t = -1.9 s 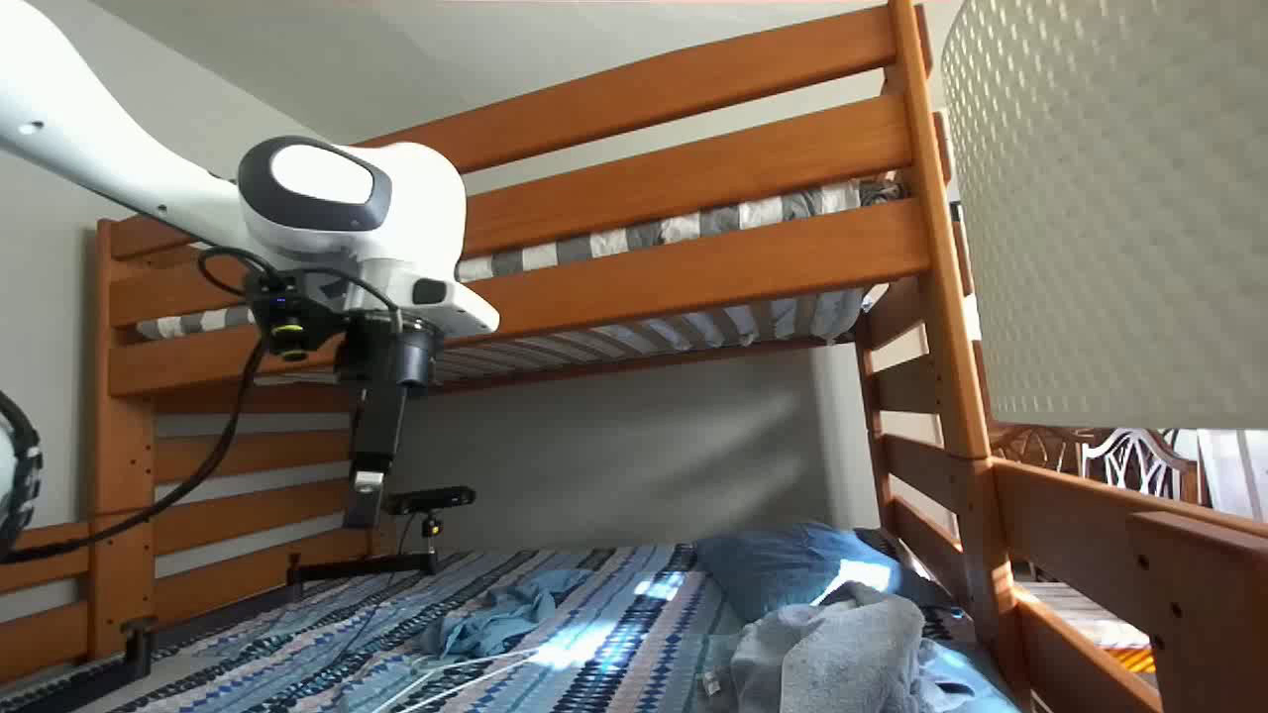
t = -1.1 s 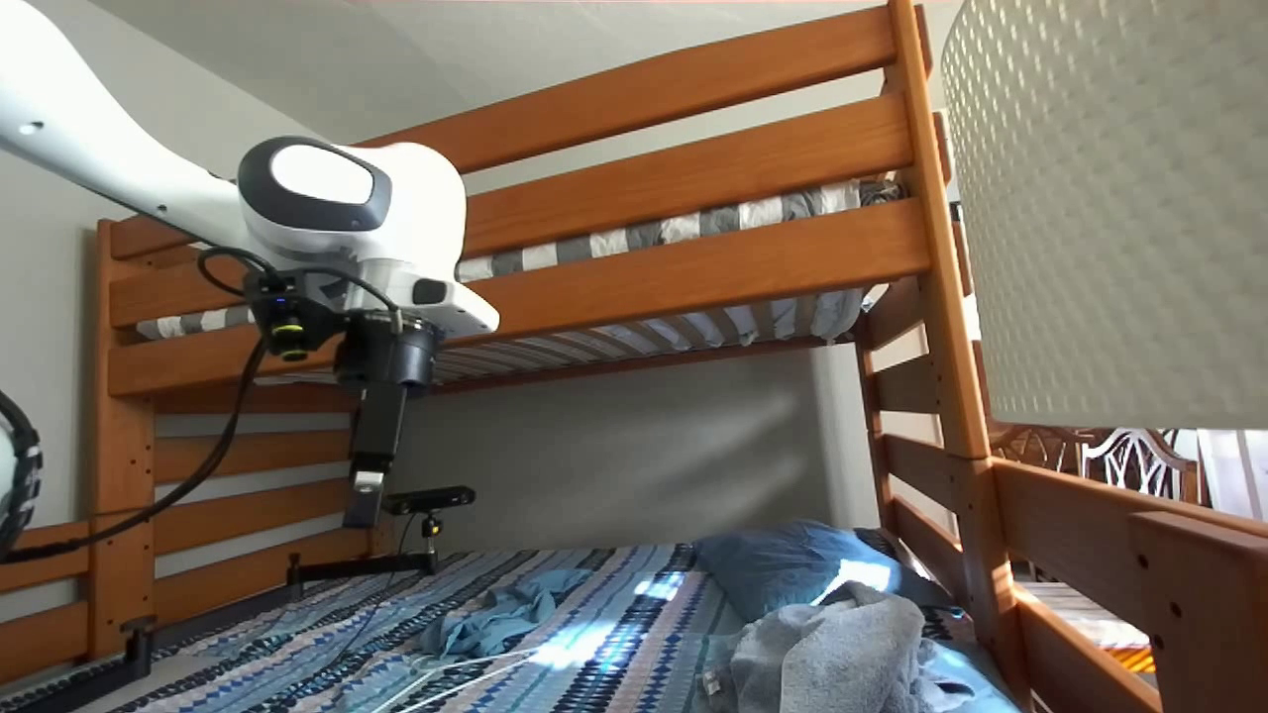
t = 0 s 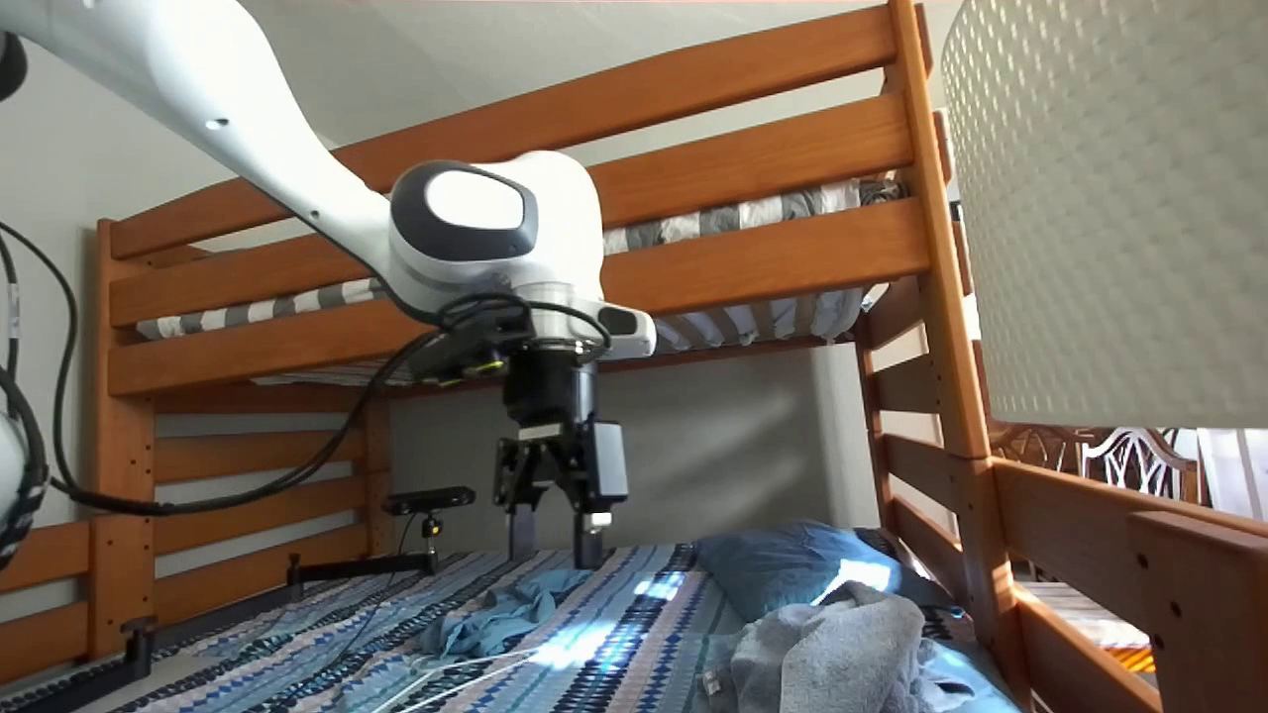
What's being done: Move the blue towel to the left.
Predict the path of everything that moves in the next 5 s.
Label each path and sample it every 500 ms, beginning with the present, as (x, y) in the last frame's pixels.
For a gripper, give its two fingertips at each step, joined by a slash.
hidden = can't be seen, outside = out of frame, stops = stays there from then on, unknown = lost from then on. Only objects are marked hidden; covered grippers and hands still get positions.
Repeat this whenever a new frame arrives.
gripper: (589, 566)/(528, 559) (705, 572)/(625, 571) (767, 594)/(685, 594) (801, 647)/(716, 641) (850, 670)/(764, 669) (842, 698)/(779, 695) outside outside/(792, 711) (850, 693)/(773, 703) outside outside

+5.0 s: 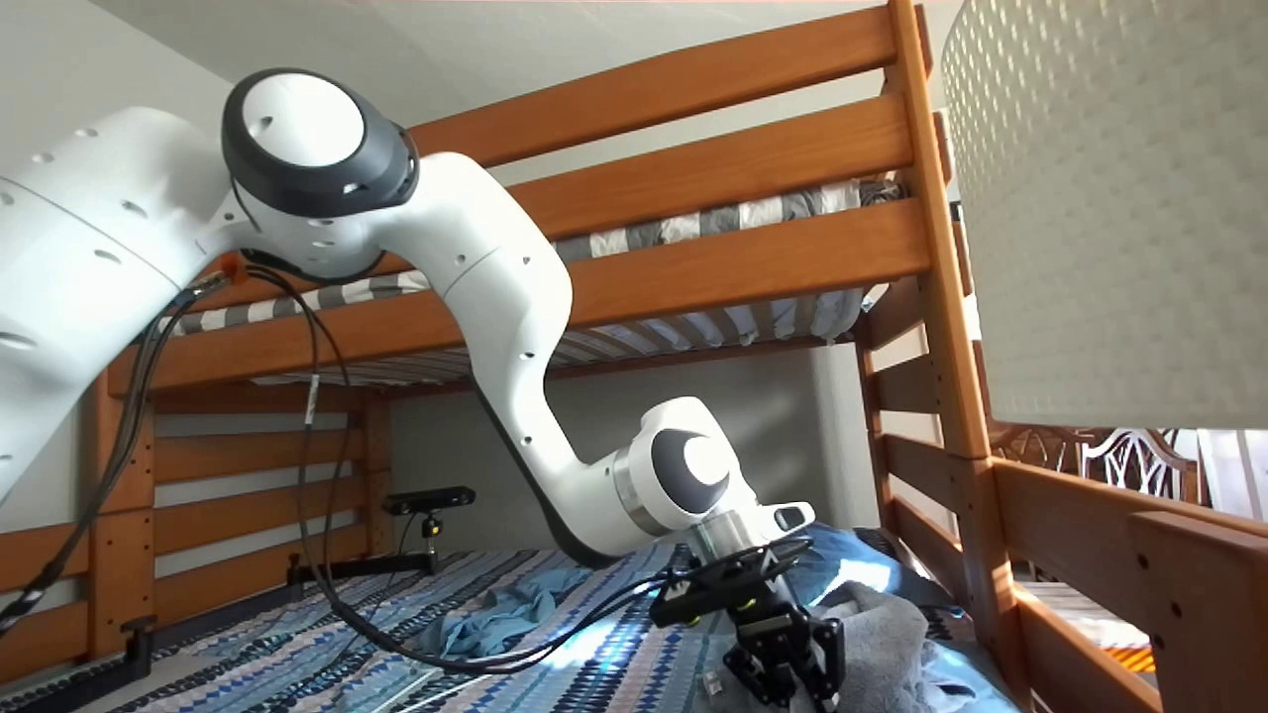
blue towel: (832, 662) (827, 659) (816, 650) (781, 638) (745, 626) (738, 624) (731, 622) (730, 622) (715, 620) (659, 614) (653, 616)
gripper: outside outside (760, 673)/(750, 676) (691, 619)/(683, 621) (653, 585)/(645, 586) (644, 577)/(635, 578) (646, 574)/(637, 576) (646, 574)/(637, 576) (633, 570)/(625, 571) (585, 530)/(578, 532) (583, 530)/(577, 532)

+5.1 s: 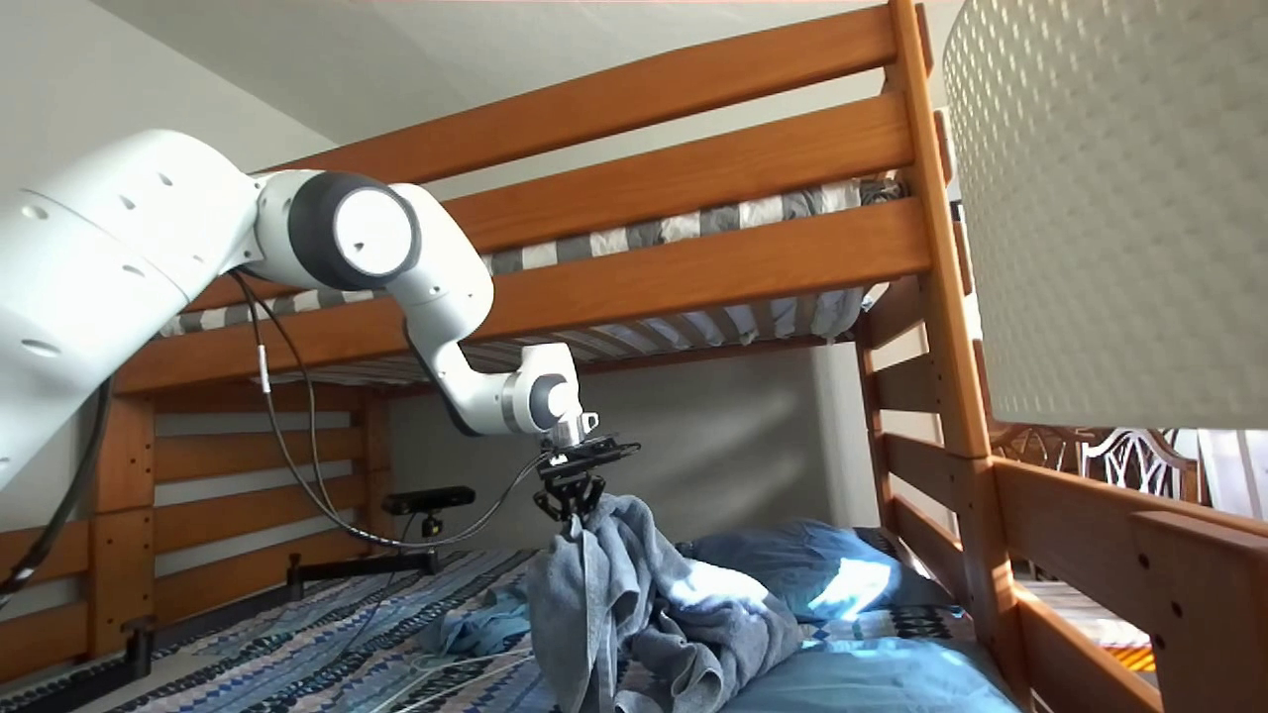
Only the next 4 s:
blue towel: (652, 616) (651, 618) (644, 620) (629, 614) (614, 618) (610, 631) (607, 639) stops
gripper: (584, 531)/(577, 533) (583, 534)/(576, 536) (586, 529)/(580, 532) (573, 512)/(568, 515) (563, 511)/(559, 514) (567, 543)/(562, 545) (557, 564)/(553, 566) (553, 581)/(539, 587) (557, 547)/(527, 553)

